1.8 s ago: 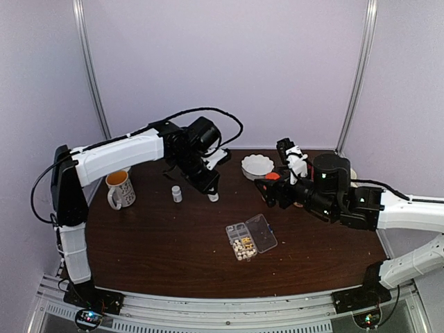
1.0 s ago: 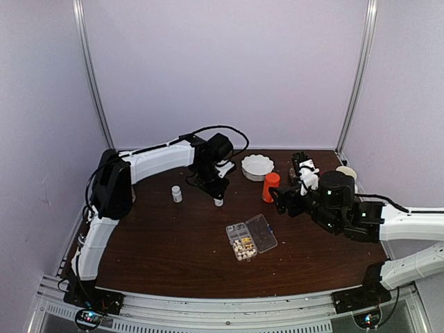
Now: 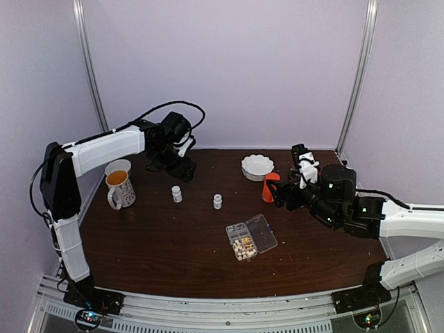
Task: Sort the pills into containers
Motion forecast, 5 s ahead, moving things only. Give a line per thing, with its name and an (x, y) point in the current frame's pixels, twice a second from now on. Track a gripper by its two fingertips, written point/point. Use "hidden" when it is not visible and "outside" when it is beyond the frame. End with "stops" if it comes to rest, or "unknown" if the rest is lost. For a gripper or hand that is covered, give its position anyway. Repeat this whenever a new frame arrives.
white pill bottle with orange-marked label: (177, 194) (177, 194) (177, 194) (177, 194) (176, 194) (199, 170) (211, 161) (214, 164) stops
white bottle cap: (176, 189) (176, 189) (176, 189) (176, 189) (176, 189) (193, 165) (202, 154) (204, 158) stops
robot's left gripper: (171, 169)/(192, 179) (165, 182)/(181, 188) (170, 186)/(180, 190) (170, 187)/(180, 191) (172, 189)/(178, 191) (190, 158)/(195, 159) (205, 157)/(206, 158) (203, 158)/(204, 158) (205, 160)/(205, 161) (206, 158)/(206, 159) (206, 158)/(207, 157)
robot's right gripper: (268, 181)/(291, 173) (264, 179)/(287, 170) (264, 179)/(287, 170) (264, 179)/(287, 170) (264, 178)/(287, 170) (244, 186)/(263, 173) (223, 184)/(238, 162) (222, 183)/(232, 165) (217, 180)/(226, 162) (217, 179)/(224, 167) (217, 179)/(224, 167)

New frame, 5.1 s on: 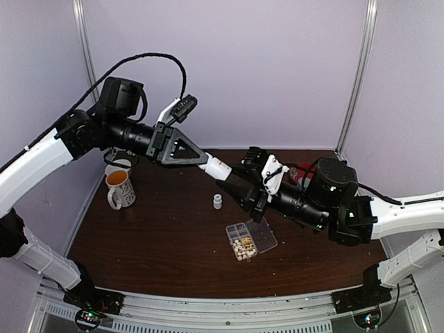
white pill bottle with orange-marked label: (215, 167) (214, 173) (212, 175) (203, 184) (192, 190) (188, 188) (186, 187) (186, 187) (188, 184) (195, 180) (206, 177)
white bottle cap: (205, 161) (203, 167) (202, 169) (192, 179) (181, 186) (176, 184) (174, 183) (175, 184) (176, 181) (179, 174) (181, 165)
robot's left gripper: (206, 162)/(207, 160) (198, 158)/(205, 150) (168, 134)/(165, 178) (185, 159)/(176, 199) (181, 167)/(174, 198) (181, 174)/(175, 198) (181, 172)/(174, 199) (179, 174)/(173, 195) (178, 177)/(175, 191) (186, 165)/(184, 178) (192, 160)/(191, 164)
robot's right gripper: (217, 182)/(225, 169) (214, 190)/(221, 175) (223, 182)/(228, 171) (209, 196)/(212, 185) (197, 200)/(200, 190) (194, 197)/(197, 187) (194, 197)/(196, 187) (194, 196)/(197, 186) (194, 198)/(196, 188) (204, 185)/(208, 171) (209, 177)/(216, 162)

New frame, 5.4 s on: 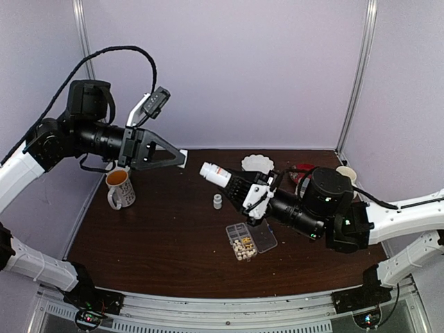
white pill bottle with orange-marked label: (216, 175) (237, 189) (252, 211) (253, 224) (247, 228) (242, 230) stops
white bottle cap: (182, 158) (176, 156) (170, 158) (158, 158) (151, 164) (153, 176) (153, 177) stops
robot's left gripper: (184, 159)/(184, 159) (178, 156)/(179, 157) (168, 154)/(172, 158) (153, 159)/(158, 162) (151, 165)/(156, 171) (151, 173)/(155, 179) (152, 175)/(156, 181) stops
robot's right gripper: (220, 186)/(226, 171) (238, 195)/(246, 182) (254, 218)/(261, 209) (254, 237)/(261, 230) (245, 234)/(252, 228) (242, 235)/(249, 229) (243, 238)/(250, 232) (243, 239)/(250, 233) (242, 237)/(249, 231) stops

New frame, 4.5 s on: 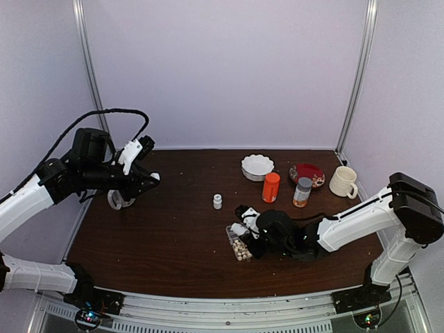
white pill bottle with orange-marked label: (240, 230) (239, 229) (239, 229) (239, 229) (240, 229) (245, 227) stops
robot's left gripper: (153, 176)/(158, 182) (154, 177)/(158, 183) (155, 178)/(159, 184) (155, 178)/(159, 184) (155, 178)/(160, 185) (156, 179)/(160, 185) (156, 180)/(161, 186) (157, 183)/(161, 189) stops

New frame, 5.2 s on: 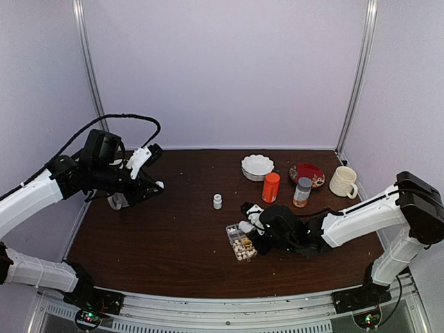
white pill bottle with orange-marked label: (248, 228) (248, 228) (251, 221) (259, 205) (275, 177) (309, 125) (281, 107) (229, 134) (207, 145) (204, 148) (202, 151)
white bottle cap: (160, 186) (160, 186) (160, 186) (161, 184) (163, 178) (165, 156) (168, 140) (180, 137) (184, 137) (185, 140) (187, 145)
robot's left gripper: (157, 184)/(162, 190) (158, 185)/(162, 191) (158, 185)/(162, 191) (159, 186)/(163, 192) (161, 177)/(165, 183) (165, 152)/(168, 156) (167, 141)/(168, 141) (184, 139)/(182, 138) (189, 139)/(187, 138) (190, 139)/(188, 138) (190, 145)/(188, 143)
robot's right gripper: (248, 234)/(255, 228) (248, 234)/(254, 228) (249, 234)/(256, 228) (257, 226)/(264, 221) (275, 188)/(283, 181) (310, 134)/(318, 125) (291, 115)/(300, 105) (223, 154)/(230, 140) (208, 161)/(214, 146) (205, 161)/(212, 145) (205, 164)/(210, 148)

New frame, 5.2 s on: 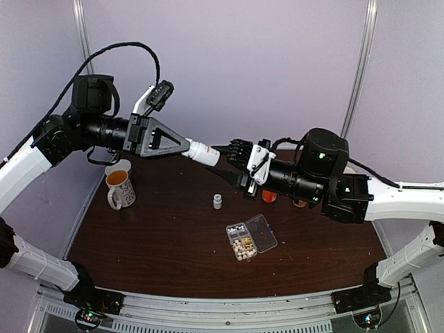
white pill bottle with orange-marked label: (202, 153) (202, 153) (201, 153) (203, 155) (203, 156) (201, 156) (200, 162) (197, 174) (196, 178) (199, 173) (201, 170)
white bottle cap: (187, 147) (188, 148) (189, 149) (190, 151) (191, 153) (190, 153) (189, 158) (186, 170) (186, 174) (188, 169) (189, 166)
robot's left gripper: (190, 149)/(190, 147) (193, 150)/(193, 147) (191, 151)/(192, 148) (191, 153)/(192, 149) (192, 156)/(194, 151) (192, 155)/(193, 152) (190, 155)/(190, 161) (189, 164)/(186, 176) (189, 173)/(185, 186) (190, 170)/(187, 181) (192, 147)/(192, 181)
robot's right gripper: (206, 167)/(211, 151) (208, 166)/(213, 151) (208, 165)/(213, 150) (209, 166)/(214, 152) (210, 168)/(214, 154) (207, 168)/(211, 153) (204, 173)/(207, 161) (201, 184)/(204, 175) (202, 190)/(203, 183) (204, 186)/(206, 181) (210, 173)/(213, 168)

